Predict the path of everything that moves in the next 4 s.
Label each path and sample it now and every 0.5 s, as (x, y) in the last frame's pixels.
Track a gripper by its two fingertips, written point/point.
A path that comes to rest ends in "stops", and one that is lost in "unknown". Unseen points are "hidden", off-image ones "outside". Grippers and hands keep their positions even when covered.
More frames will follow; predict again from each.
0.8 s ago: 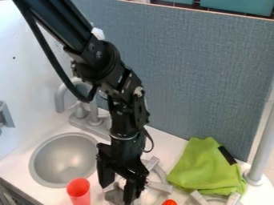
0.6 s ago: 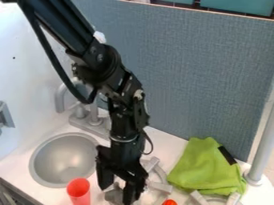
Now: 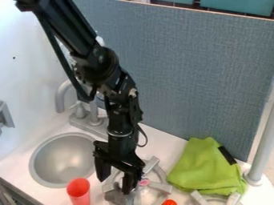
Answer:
gray plush toy with pink ears: (125, 192) (125, 192) (124, 191) (134, 190) hidden hidden hidden hidden hidden
black robot gripper: (102, 179)/(126, 193) (108, 181)/(132, 193) (114, 182)/(133, 192) (127, 181)/(145, 192) (178, 197)/(204, 201) outside outside (193, 200)/(222, 203) (160, 184)/(188, 203)

